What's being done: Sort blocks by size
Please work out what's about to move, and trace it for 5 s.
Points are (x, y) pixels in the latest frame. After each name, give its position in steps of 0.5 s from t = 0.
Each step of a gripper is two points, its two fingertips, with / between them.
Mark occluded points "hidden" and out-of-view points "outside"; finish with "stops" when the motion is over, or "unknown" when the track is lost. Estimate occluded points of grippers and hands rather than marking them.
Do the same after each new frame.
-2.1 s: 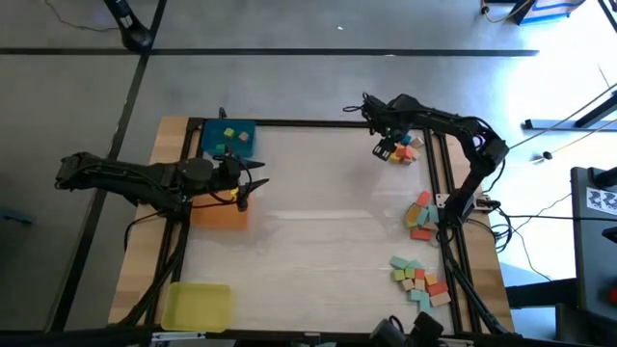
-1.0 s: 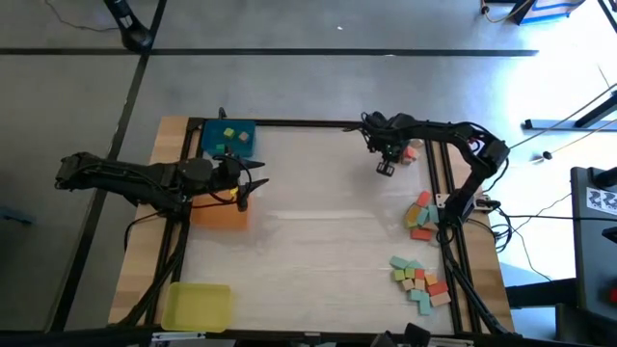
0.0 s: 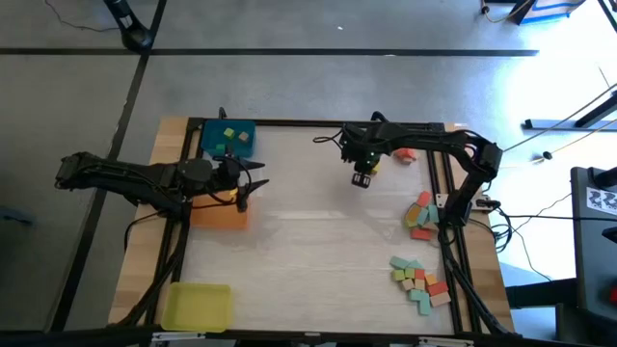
yellow cube: hidden hidden hidden hidden (320, 147) (306, 140) (283, 127) (260, 118) (248, 115) (242, 113) (239, 119)
robot's right gripper: (361, 170)/(362, 167) (377, 178)/(381, 164) (372, 173)/(377, 161) (371, 171)/(373, 164) (339, 160)/(341, 153) (298, 139)/(301, 132) (282, 126)/(286, 119) (257, 124)/(260, 117) (239, 122)/(242, 115) (240, 115)/(244, 109) (239, 118)/(244, 109)

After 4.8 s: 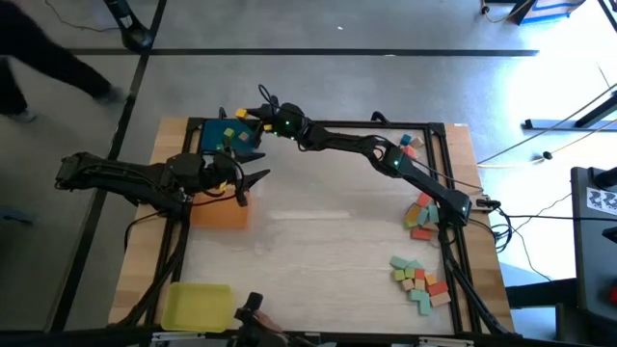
yellow cube: (241, 113) (235, 129) stops
orange cube: hidden hidden hidden hidden (401, 151) (401, 151) (401, 151) (401, 151) (401, 151) (378, 147) (341, 138)
robot's right gripper: (240, 116)/(244, 110) (239, 120)/(246, 108) (264, 96)/(271, 82) (345, 90)/(355, 76) (380, 113)/(390, 101) (389, 138)/(398, 129) (390, 152)/(399, 143) (395, 157)/(403, 147) (397, 156)/(401, 150) (392, 157)/(395, 151) (344, 149)/(346, 143)

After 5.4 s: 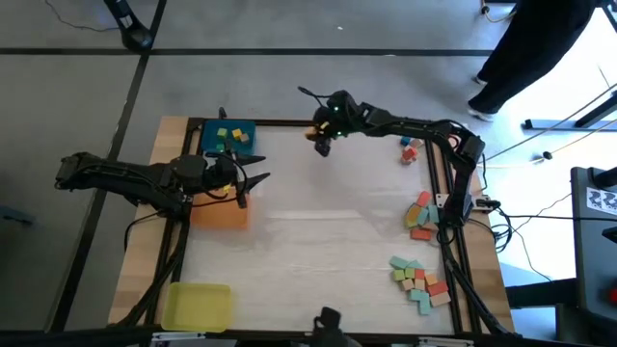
orange cube: (310, 132) (290, 123) (270, 114) (256, 108) (250, 106) (232, 128) (224, 139) stops
robot's right gripper: (306, 138)/(309, 131) (281, 126)/(284, 119) (263, 117)/(266, 110) (246, 113)/(249, 106) (244, 109)/(248, 102) (240, 115)/(245, 105) (242, 110)/(248, 99) (285, 87)/(293, 72) (357, 119)/(365, 106) (373, 125)/(382, 112) (396, 147)/(407, 138)

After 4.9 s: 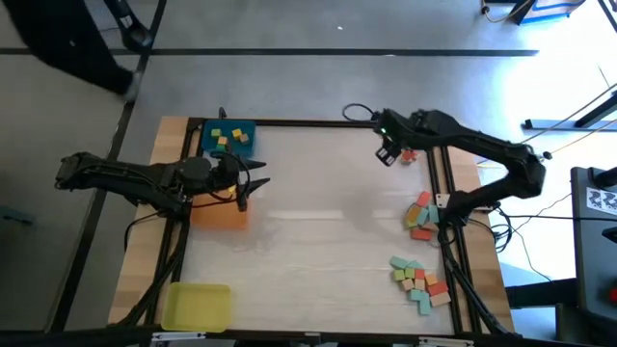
plain wooden cube: (406, 160) hidden hidden hidden hidden hidden hidden (387, 163) (362, 157) (338, 152) (300, 137)
robot's right gripper: (392, 143)/(403, 133) (404, 164)/(416, 156) (403, 171)/(415, 166) (397, 166)/(410, 163) (402, 160)/(414, 159) (403, 161)/(415, 160) (404, 160)/(411, 158) (381, 167)/(387, 165) (357, 161)/(360, 158) (333, 156)/(336, 151) (296, 139)/(299, 134)

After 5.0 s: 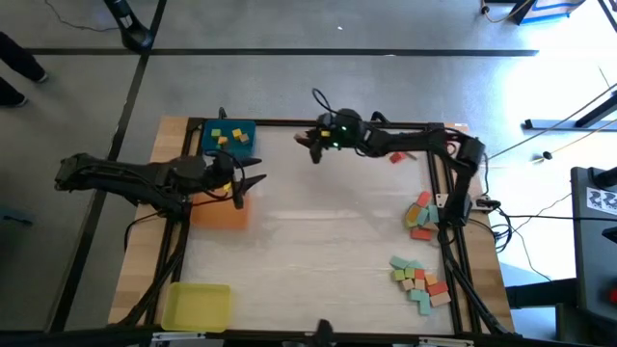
plain wooden cube: (300, 137) (272, 121) (248, 120) (245, 121) (240, 147) (235, 145) stops
robot's right gripper: (296, 139)/(299, 134) (267, 126)/(270, 121) (244, 125)/(247, 119) (242, 126)/(245, 120) (240, 130)/(246, 120) (242, 120)/(247, 109) (288, 123)/(292, 110) (333, 168)/(336, 152) (359, 200)/(361, 184) (398, 211)/(406, 198) (406, 234)/(417, 226)

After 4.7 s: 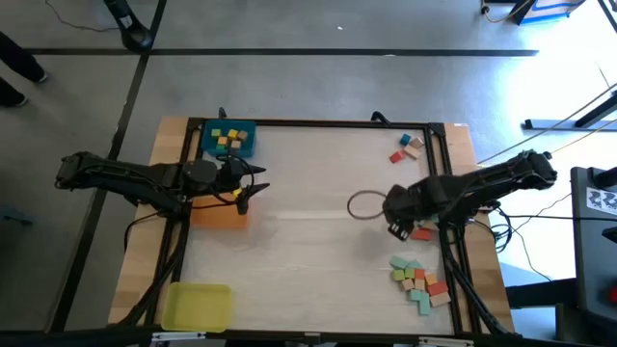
lime green cube: hidden hidden hidden hidden hidden hidden hidden (314, 167) (289, 151) (255, 133) (236, 120)
robot's left gripper: (267, 171)/(270, 184) (267, 171)/(270, 184) (267, 171)/(270, 183) (267, 171)/(270, 184) (266, 171)/(270, 184) (266, 171)/(270, 184) (267, 169)/(270, 182) (261, 161)/(264, 174) stops
robot's right gripper: (401, 225)/(410, 213) (411, 232)/(424, 225) (407, 228)/(419, 222) (405, 224)/(418, 219) (404, 222)/(412, 218) (387, 230)/(392, 224) (349, 205)/(353, 198) (317, 175)/(321, 168) (288, 156)/(291, 149) (254, 137)/(257, 131) (235, 125)/(239, 119)

